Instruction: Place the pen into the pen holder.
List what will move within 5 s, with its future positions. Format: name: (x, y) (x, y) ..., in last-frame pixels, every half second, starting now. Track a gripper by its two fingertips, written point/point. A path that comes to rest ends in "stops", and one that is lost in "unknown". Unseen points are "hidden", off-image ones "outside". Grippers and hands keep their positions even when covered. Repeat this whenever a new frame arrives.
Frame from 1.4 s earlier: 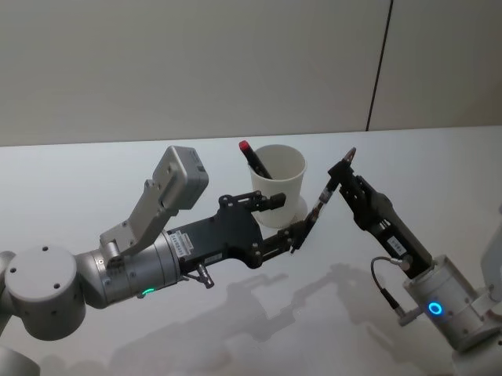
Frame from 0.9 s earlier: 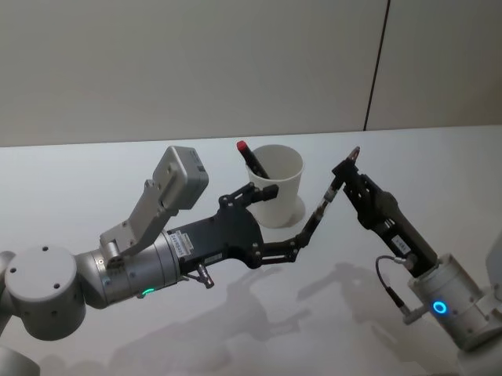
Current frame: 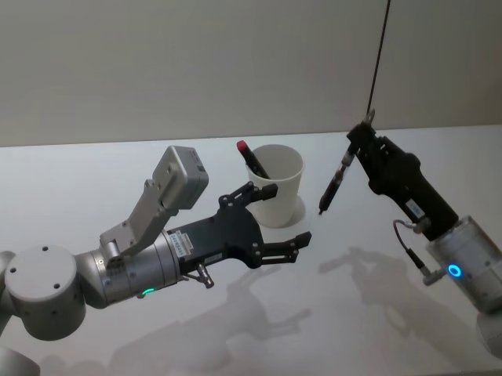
black and clear pen: (347, 161) (341, 134) (335, 116) (334, 110) (335, 107) (335, 103) (313, 106) (290, 114) (275, 121) (271, 125) (272, 125)
robot's right gripper: (354, 132)/(359, 130) (347, 105)/(352, 102) (338, 84)/(344, 82) (336, 81)/(342, 78) (335, 79)/(342, 76) (338, 73)/(344, 70) (313, 77)/(319, 74) (277, 89)/(284, 85) (263, 97)/(270, 93) (260, 100)/(267, 95) (260, 101)/(268, 95)

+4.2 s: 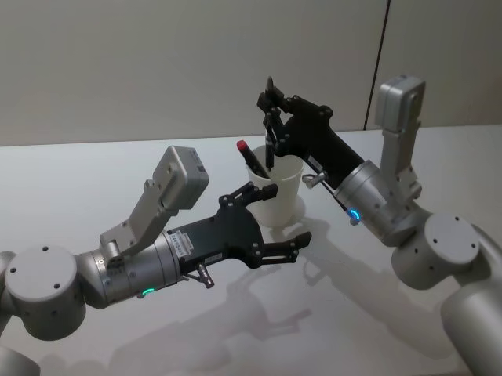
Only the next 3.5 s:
black and clear pen: (270, 125) (271, 125) (274, 124) (280, 148) (284, 168) stops
robot's right gripper: (262, 99)/(269, 95) (260, 101)/(267, 96) (261, 101)/(269, 95) (262, 104)/(273, 95) (251, 112)/(283, 87) (251, 117)/(297, 82) (271, 115)/(319, 79) (283, 114)/(331, 78)

